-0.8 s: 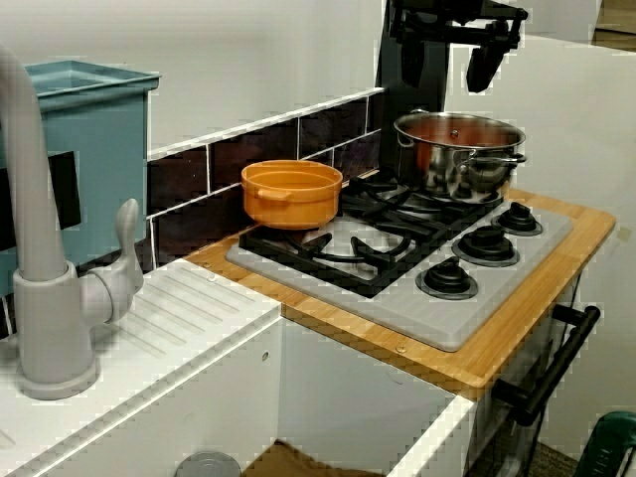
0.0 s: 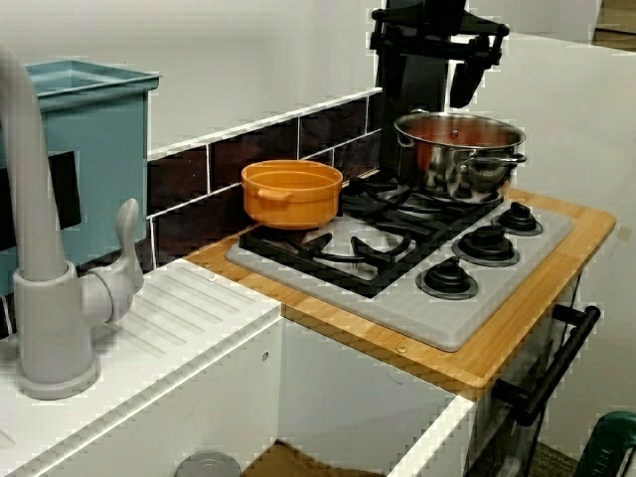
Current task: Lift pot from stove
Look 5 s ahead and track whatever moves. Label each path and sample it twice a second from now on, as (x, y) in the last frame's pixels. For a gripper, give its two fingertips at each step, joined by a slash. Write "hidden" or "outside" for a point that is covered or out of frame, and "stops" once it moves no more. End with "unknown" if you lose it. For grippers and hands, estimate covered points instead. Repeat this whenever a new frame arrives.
orange pot: (292, 194) (292, 194) (292, 194) (292, 194) (292, 194) (292, 194) (290, 195) (284, 197) (278, 200) (285, 175) (293, 149)
black robot gripper: (392, 100)/(458, 106) (334, 118)/(398, 126) (303, 140)/(364, 152) (314, 162)/(370, 180) (316, 169)/(370, 189) (302, 181)/(355, 208) (297, 194)/(344, 221) (304, 206)/(335, 226) (311, 219)/(327, 231) (321, 192)/(337, 204) (330, 166)/(347, 177)

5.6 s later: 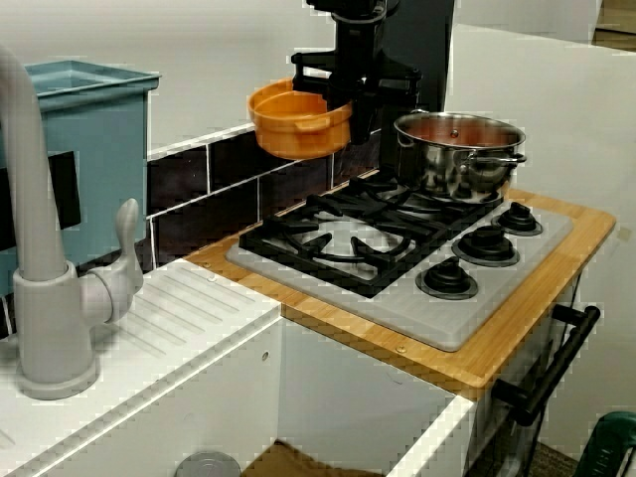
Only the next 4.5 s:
orange pot: (301, 119) (311, 96) (317, 81) hidden hidden hidden hidden hidden hidden hidden
black robot gripper: (342, 134)/(359, 144) (352, 111)/(369, 120) (359, 96)/(376, 105) outside outside outside outside outside outside outside

